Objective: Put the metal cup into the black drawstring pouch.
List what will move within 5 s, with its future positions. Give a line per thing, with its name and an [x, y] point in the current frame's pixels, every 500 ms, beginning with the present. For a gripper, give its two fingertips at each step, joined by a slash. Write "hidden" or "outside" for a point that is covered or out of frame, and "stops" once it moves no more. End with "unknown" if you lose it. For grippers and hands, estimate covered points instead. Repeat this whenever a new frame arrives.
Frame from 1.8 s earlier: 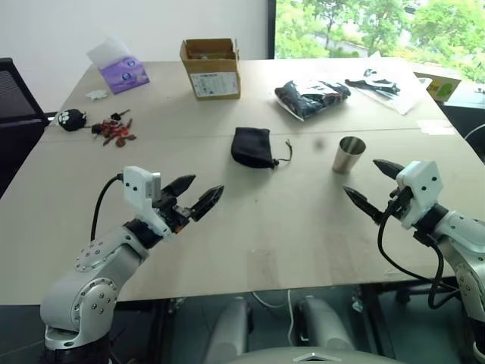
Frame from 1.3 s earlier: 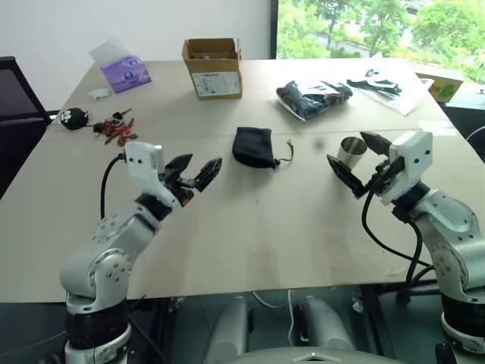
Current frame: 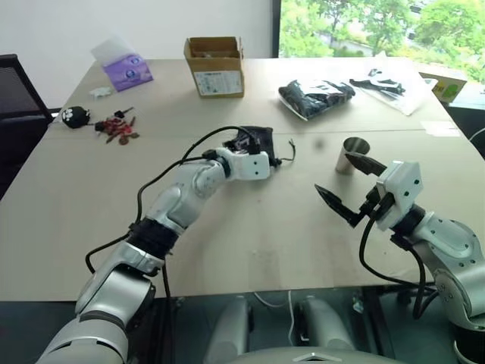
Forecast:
black drawstring pouch: [254, 148] [239, 149] [229, 154] [225, 159] [225, 160] [226, 159] [226, 159] [224, 158] [223, 158] [238, 160] [257, 162]
metal cup: [350, 155] [350, 155] [350, 155] [350, 155] [351, 155] [353, 155] [356, 154] [358, 156] [359, 158] [339, 172] [311, 188]
left gripper: [252, 138]/[258, 146] [235, 145]/[240, 149] [224, 153]/[228, 155] [221, 158]/[226, 160] [222, 159]/[226, 161] [222, 157]/[227, 160] [222, 157]/[226, 159] [219, 156]/[223, 158] [216, 155]/[221, 157] [238, 154]/[242, 156] [266, 153]/[270, 156]
right gripper: [314, 184]/[345, 153] [324, 158]/[356, 132] [332, 138]/[362, 117] [336, 132]/[363, 112] [340, 136]/[362, 118] [344, 139]/[361, 130] [351, 140]/[360, 137] [355, 147]/[362, 143] [360, 155]/[365, 149] [340, 166]/[342, 159] [313, 181]/[312, 172]

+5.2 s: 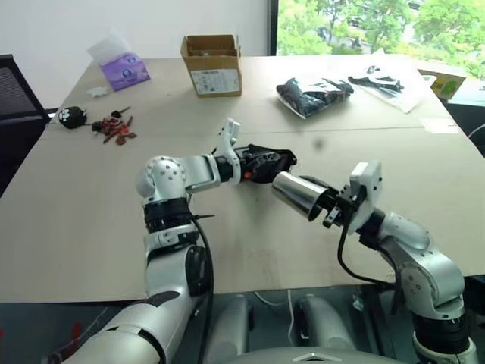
black drawstring pouch: [265, 163] [259, 165] [249, 170] [222, 164] [212, 150] [209, 142] [217, 157] [214, 165] [214, 160] stops
metal cup: [299, 195] [299, 171] [272, 190] [232, 169] [221, 155] [218, 147] [230, 160] [230, 167] stops
left gripper: [277, 153]/[281, 156] [270, 155]/[274, 158] [265, 166]/[268, 169] [258, 177]/[261, 181] [252, 163]/[255, 167] [250, 151]/[254, 155] [238, 146]/[242, 149] [223, 145]/[227, 147] [227, 138]/[230, 140] stops
right gripper: [302, 187]/[300, 177] [302, 177]/[305, 167] [273, 187]/[277, 175] [239, 172]/[244, 164] [231, 159]/[237, 151] [232, 154]/[241, 143] [248, 172]/[260, 142] [269, 180]/[286, 150] [263, 189]/[283, 166] [261, 184]/[275, 168] [236, 182]/[251, 164]

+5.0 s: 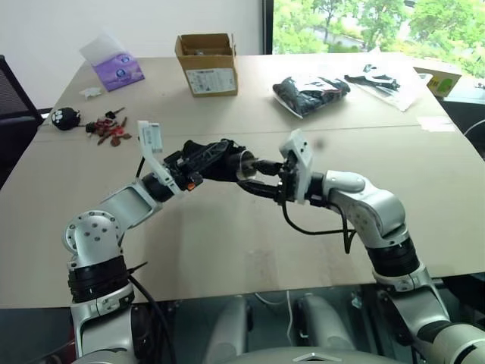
black drawstring pouch: [214, 162] [212, 163] [208, 158] [214, 165] [226, 175] [225, 175] [220, 174] [223, 176] [235, 179] [248, 177] [253, 179]
metal cup: [232, 164] [228, 166] [221, 164] hidden [234, 180] [229, 179] [224, 178] [222, 178] hidden hidden hidden
left gripper: [225, 141]/[229, 143] [229, 142]/[234, 144] [236, 145]/[240, 148] [245, 155]/[249, 159] [231, 161]/[235, 164] [217, 159]/[221, 161] [210, 158]/[214, 160] [209, 159]/[215, 162] [217, 161]/[227, 165] [260, 133]/[276, 150] [277, 131]/[287, 144]
right gripper: [236, 182]/[251, 164] [235, 178]/[241, 170] [219, 177]/[223, 169] [214, 184]/[217, 166] [237, 186]/[240, 162] [249, 188]/[259, 155] [247, 195]/[263, 169] [252, 174]/[263, 157] [280, 128]/[283, 124] [273, 105]/[276, 99] [269, 99]/[271, 94]

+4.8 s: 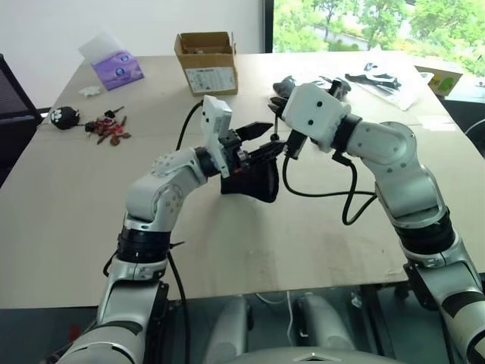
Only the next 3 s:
black drawstring pouch: [252, 178] [255, 179] [239, 185] [223, 191] [211, 196] [244, 183] [258, 178]
left gripper: [274, 124]/[286, 143] [282, 140]/[288, 146] [247, 163]/[261, 171] [212, 185]/[233, 196] [182, 209]/[210, 220] [204, 191]/[229, 204] [194, 197]/[220, 211]
right gripper: [268, 105]/[271, 99] [269, 92]/[272, 86] [293, 135]/[304, 122] [317, 178]/[336, 157] [332, 220]/[357, 191] [332, 217]/[359, 189] [336, 224]/[364, 196]

